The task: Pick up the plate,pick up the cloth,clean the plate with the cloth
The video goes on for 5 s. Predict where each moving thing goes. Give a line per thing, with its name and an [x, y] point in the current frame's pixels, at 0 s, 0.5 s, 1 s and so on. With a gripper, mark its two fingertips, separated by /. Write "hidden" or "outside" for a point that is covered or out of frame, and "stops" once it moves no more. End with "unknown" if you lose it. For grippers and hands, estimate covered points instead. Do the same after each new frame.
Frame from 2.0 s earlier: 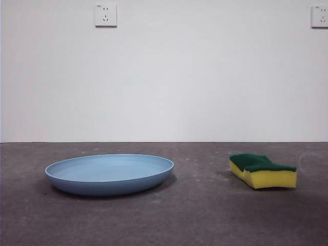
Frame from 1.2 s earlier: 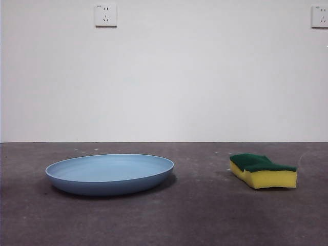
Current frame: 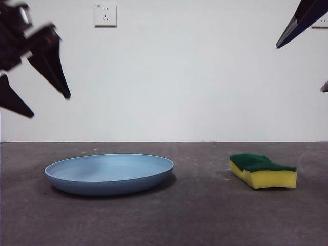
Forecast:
blue plate: [109, 174] [109, 174] [109, 174] [113, 150] [109, 117] [109, 119] [117, 120] [149, 117] [179, 105] [161, 126] [180, 105]
yellow and green sponge: [262, 171] [262, 171] [262, 171] [262, 171] [262, 171] [261, 171] [240, 144] [181, 85] [148, 97] [221, 121] [148, 92]
left gripper: [32, 116]/[69, 98] [38, 173]/[76, 164] [58, 176]/[65, 174] [65, 136]/[70, 136] [61, 104]/[66, 104] [61, 105]/[66, 106] [68, 104]/[74, 104] [96, 100]/[101, 100] [117, 90]/[122, 88] [103, 105]/[108, 105] [116, 92]/[121, 91]
right gripper: [277, 48]/[321, 91] [277, 48]/[321, 91] [276, 48]/[321, 90] [260, 73]/[307, 95] [243, 148]/[282, 148] [251, 166]/[266, 164] [234, 143]/[241, 143] [176, 82]/[181, 83] [143, 94]/[149, 96] [215, 124]/[221, 121] [139, 91]/[145, 92]

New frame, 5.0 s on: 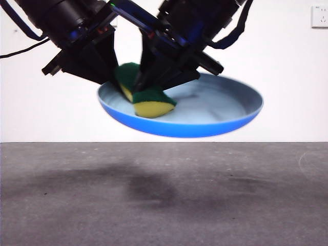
blue plate: [180, 105] [171, 118] [179, 109] [114, 130] [118, 167] [118, 174] stops
yellow and green sponge: [145, 91] [230, 121] [149, 91] [183, 119] [203, 59] [233, 60] [247, 106] [240, 171] stops
left gripper: [116, 92]/[121, 91] [113, 98]/[119, 98] [118, 96]/[123, 96] [69, 106]/[74, 106] [72, 156]/[77, 156] [63, 158]/[89, 158] [57, 51]/[96, 42] [48, 35]/[90, 25] [47, 43]/[88, 37] [48, 43]/[82, 39] [59, 54]/[63, 51]
right gripper: [135, 90]/[142, 91] [223, 126]/[229, 124] [140, 91]/[147, 91] [174, 121]/[181, 119] [195, 58]/[201, 58] [226, 59]/[233, 58] [242, 106]/[248, 104] [231, 173]/[245, 171] [209, 170]/[260, 170] [219, 127]/[261, 131] [242, 54]/[245, 56]

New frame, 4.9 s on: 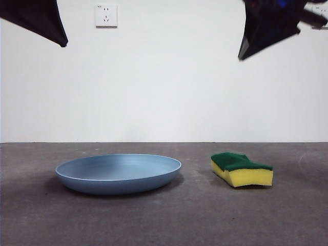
left gripper: [63, 46]/[67, 44] [47, 78]/[50, 74] [39, 87]/[41, 83] [32, 92]/[34, 88] outside outside outside outside outside outside outside
right gripper: [239, 58]/[242, 60] [254, 47]/[256, 50] [262, 64]/[265, 68] [262, 64]/[265, 68] [262, 64]/[265, 68] [262, 64]/[265, 68] [262, 64]/[265, 68] [262, 64]/[265, 68] [266, 64]/[269, 68] outside outside

